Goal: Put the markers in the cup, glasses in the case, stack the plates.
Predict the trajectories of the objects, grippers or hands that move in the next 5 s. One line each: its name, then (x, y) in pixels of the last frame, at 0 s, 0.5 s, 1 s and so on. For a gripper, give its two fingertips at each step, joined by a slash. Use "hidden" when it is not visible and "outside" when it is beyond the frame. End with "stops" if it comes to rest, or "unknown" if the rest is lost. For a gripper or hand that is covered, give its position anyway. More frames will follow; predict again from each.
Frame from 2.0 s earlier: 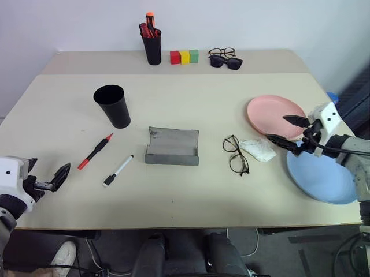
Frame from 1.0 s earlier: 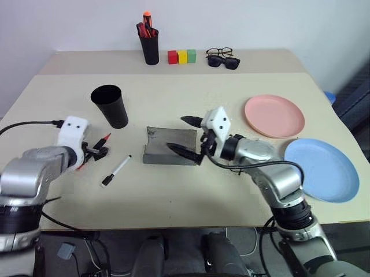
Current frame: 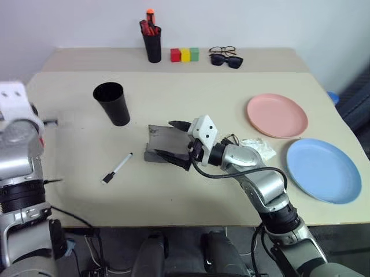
red and black marker: (35, 125) (67, 90) (110, 96) (114, 102) stops
white marker with black cap: (117, 171) (117, 171) (117, 171) (117, 171) (117, 171) (124, 135) (135, 91) (88, 68) hidden (111, 105) (111, 105)
left gripper: (29, 105)/(33, 104) (54, 67)/(63, 66) (91, 68)/(107, 65) (72, 55)/(101, 61) (106, 153)/(130, 163) (118, 122)/(132, 128) (135, 81)/(140, 83) (84, 57)/(88, 56) (94, 79)/(108, 76) (137, 112)/(151, 130) (158, 138)/(167, 155)
right gripper: (168, 122)/(154, 150) (165, 108)/(148, 133) (169, 99)/(149, 123) (175, 102)/(158, 128) (201, 140)/(194, 168) (195, 136)/(187, 164) (189, 130)/(179, 157) (177, 102)/(160, 124) (169, 105)/(152, 129) (193, 111)/(179, 135) (204, 121)/(191, 146)

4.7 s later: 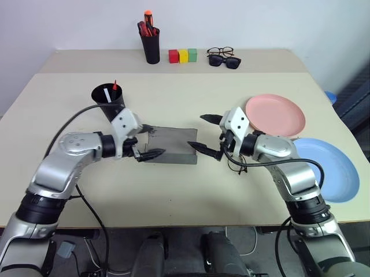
gray glasses case: (172, 147) (170, 145) (170, 150) (171, 155) stops
thin-framed round eyeglasses: (236, 155) (236, 155) (236, 155) (236, 155) (236, 155) (235, 154) (229, 149) (197, 141) (166, 151) (167, 160) (171, 160)
left gripper: (154, 128)/(166, 151) (161, 145)/(168, 159) (166, 160)/(170, 172) (167, 154)/(170, 172) (161, 150)/(167, 170) (154, 154)/(162, 173) (149, 151)/(158, 168) (120, 148)/(133, 162) (103, 158)/(118, 170) (117, 143)/(130, 153) (152, 114)/(156, 117)
right gripper: (199, 117)/(187, 142) (207, 124)/(194, 149) (225, 128)/(211, 152) (241, 139)/(224, 155) (241, 148)/(226, 157) (239, 149)/(228, 154) (231, 144)/(229, 146) (199, 136)/(197, 139) (166, 146)/(165, 149) (171, 150)/(169, 157) (186, 139)/(183, 155)

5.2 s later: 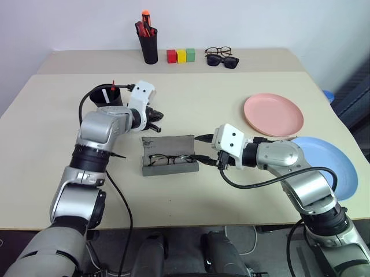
gray glasses case: (171, 155) (171, 159) (172, 169) stops
pink plate: (276, 116) (276, 116) (276, 116) (276, 116) (277, 111) (311, 129) (332, 158) (328, 163) (324, 168) stops
crumpled white tissue: (257, 149) hidden (257, 149) (257, 149) (257, 149) (257, 149) (262, 148) (274, 145) (286, 142) (300, 157) (306, 164)
left gripper: (161, 113)/(164, 116) (164, 136)/(166, 138) (161, 158)/(164, 162) (162, 139)/(165, 142) (163, 140)/(166, 143) (170, 136)/(173, 139) (179, 136)/(181, 139) (177, 140)/(179, 143) (175, 143)/(177, 146) (173, 142)/(174, 145) (156, 140)/(158, 143)
right gripper: (194, 138)/(189, 156) (204, 132)/(198, 148) (219, 126)/(212, 140) (261, 118)/(254, 128) (261, 121)/(258, 126) (295, 141)/(292, 145) (313, 158)/(310, 160) (300, 149)/(296, 151) (286, 140)/(283, 143) (304, 131)/(288, 143) (302, 118)/(281, 136)

